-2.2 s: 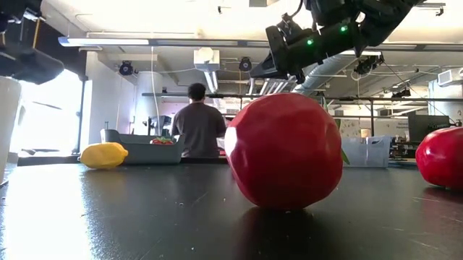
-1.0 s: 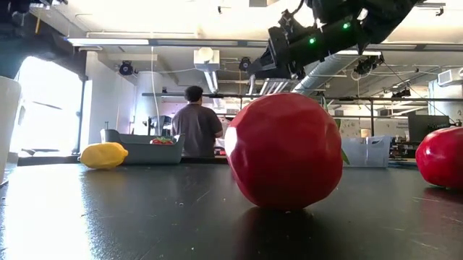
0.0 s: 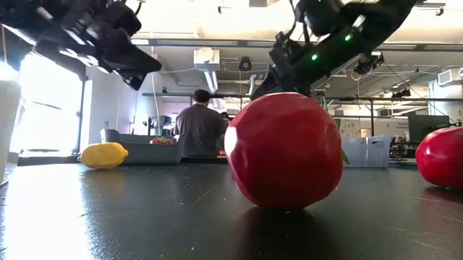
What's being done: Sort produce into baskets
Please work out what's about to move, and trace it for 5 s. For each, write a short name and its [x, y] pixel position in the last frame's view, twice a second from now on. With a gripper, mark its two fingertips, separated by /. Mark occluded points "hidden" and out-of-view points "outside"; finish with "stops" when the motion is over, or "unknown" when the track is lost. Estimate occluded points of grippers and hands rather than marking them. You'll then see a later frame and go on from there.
red tomato: hidden hidden hidden hidden [216, 130] [184, 112] [164, 120] [144, 128] [131, 142] [132, 148] [133, 149]
left gripper: [137, 90]/[161, 66] [166, 84]/[170, 80] [166, 84]/[171, 80] [167, 88]/[171, 86] [165, 89]/[169, 86] [160, 80]/[165, 77] [153, 74]/[157, 72] [145, 69]/[150, 66] [142, 67]/[147, 64] [142, 71]/[147, 68] [141, 71]/[146, 69]
right gripper: [250, 97]/[257, 104] [242, 119]/[259, 123] [242, 136]/[263, 139] [236, 143]/[255, 146] [212, 121]/[226, 129] [180, 100]/[193, 111] [159, 109]/[173, 117] [138, 118]/[152, 123] [128, 121]/[148, 127] [135, 122]/[144, 125] [140, 130]/[145, 131]

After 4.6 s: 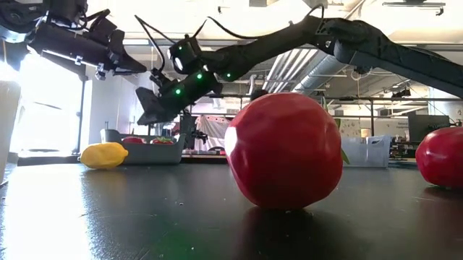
left gripper: [142, 72]/[147, 69] [141, 71]/[145, 69] [145, 73]/[149, 70] [153, 85]/[157, 82] [156, 85]/[161, 83] [158, 83]/[162, 81] stops
right gripper: [137, 123]/[143, 124] [140, 131]/[146, 133] [188, 107]/[194, 109] [252, 97]/[258, 101] [291, 103]/[296, 107] [323, 114]/[328, 117] [406, 122]/[415, 126] outside outside outside outside

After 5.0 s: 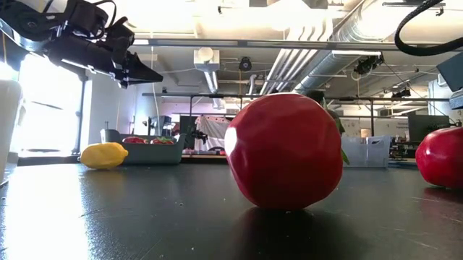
yellow lemon: hidden hidden [369, 88] [294, 74] [255, 59] [249, 50] [239, 45] [223, 41] [207, 37] hidden hidden
left gripper: [159, 80]/[164, 78] [168, 74]/[173, 70] [182, 71]/[185, 65] [202, 73]/[202, 63] [225, 71]/[226, 58] [237, 63]/[241, 47] [229, 57]/[235, 41] [213, 53]/[220, 39] [197, 50]/[206, 37] outside outside
right gripper: outside outside [357, 76]/[373, 75] [287, 58]/[302, 67] [251, 41]/[266, 56] [246, 30]/[260, 49] [246, 25]/[258, 43] [248, 20]/[256, 37] [249, 15]/[254, 31] [251, 22]/[255, 35] [255, 38]/[258, 47]

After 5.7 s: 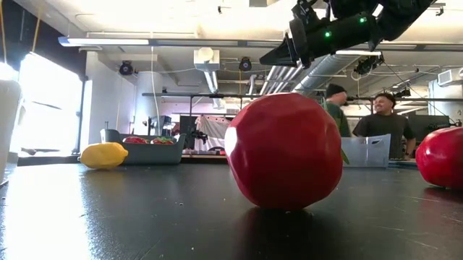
left gripper: outside outside outside [82, 94]/[110, 71] [126, 96]/[157, 79] [152, 95]/[169, 86] [163, 93]/[168, 90] [163, 94]/[168, 90] stops
right gripper: [259, 60]/[262, 64] [259, 61]/[262, 65] [259, 62]/[262, 66] [254, 86]/[259, 91] [247, 118]/[261, 121] [253, 141]/[269, 143] [264, 147]/[280, 149] [278, 133]/[291, 135] [291, 118]/[303, 121] [305, 112]/[316, 114] [319, 118]/[331, 117]

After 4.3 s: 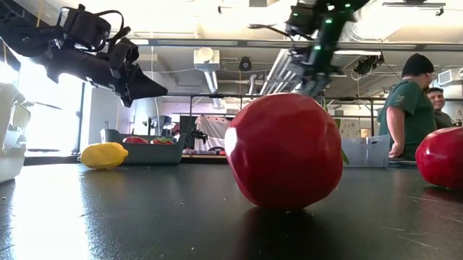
left gripper: [163, 95]/[168, 91] [162, 96]/[167, 93] [162, 98]/[167, 95] [165, 101]/[177, 95] [182, 111]/[204, 100] [223, 134]/[233, 127] [236, 155]/[248, 148] [240, 158]/[253, 153] [244, 141]/[254, 136] [249, 118]/[255, 115] [253, 100]/[256, 97]
right gripper: [300, 110]/[310, 113] [313, 115]/[325, 116] [327, 121]/[340, 119] [321, 120]/[333, 121] [297, 114]/[306, 120] [299, 115]/[308, 121] [300, 116]/[308, 121] [300, 116]/[308, 122] [287, 109]/[298, 117] [272, 100]/[285, 111] [261, 93]/[275, 105]

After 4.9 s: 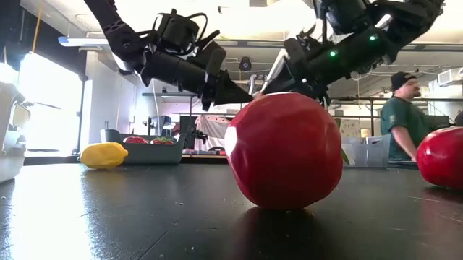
white garlic bulb: [262, 101] [264, 96] [266, 92] [305, 104] [359, 132] [369, 151] [365, 157] stops
left gripper: [253, 100]/[256, 97] [254, 98]/[256, 93] [254, 95]/[257, 88] [248, 98]/[255, 89] [248, 98]/[255, 89] [247, 100]/[254, 91] [243, 96]/[247, 87] stops
right gripper: [260, 93]/[275, 105] [265, 94]/[276, 102] [269, 94]/[278, 98] [304, 99]/[315, 107] [358, 129]/[366, 132] [368, 143]/[375, 144] [352, 128]/[366, 128] [380, 100]/[390, 101] [421, 97]/[434, 100] [440, 117]/[462, 122] [433, 142]/[461, 148]

